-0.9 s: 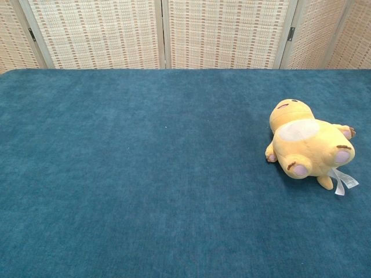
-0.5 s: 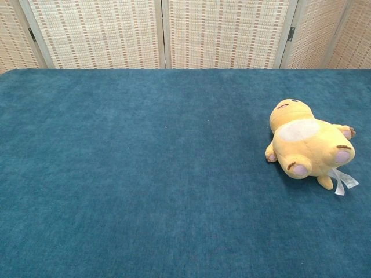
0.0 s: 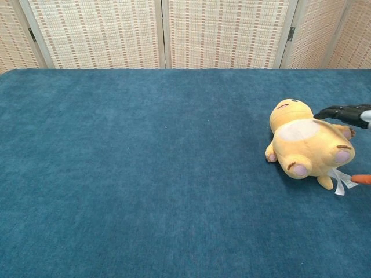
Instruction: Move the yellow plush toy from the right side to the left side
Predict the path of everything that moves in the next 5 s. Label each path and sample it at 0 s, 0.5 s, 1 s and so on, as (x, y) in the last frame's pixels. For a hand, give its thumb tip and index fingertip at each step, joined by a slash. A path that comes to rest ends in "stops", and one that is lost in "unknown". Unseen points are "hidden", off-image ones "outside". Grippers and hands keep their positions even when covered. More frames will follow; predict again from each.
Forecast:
yellow plush toy: (308, 141) (297, 141) (200, 133) (143, 167) (148, 169) (149, 169) (149, 169) (142, 171) (52, 139) (7, 163) (8, 170)
left robot hand: outside outside outside outside outside (49, 208)/(102, 128) (122, 210)/(172, 140) (154, 195)/(182, 157) (81, 147)/(86, 123) (24, 163)/(22, 145) (18, 182)/(35, 130)
right robot hand: (352, 178)/(314, 116) (315, 158)/(291, 118) (225, 158)/(193, 105) (162, 187)/(130, 134) (274, 177)/(232, 89) outside outside outside outside outside outside

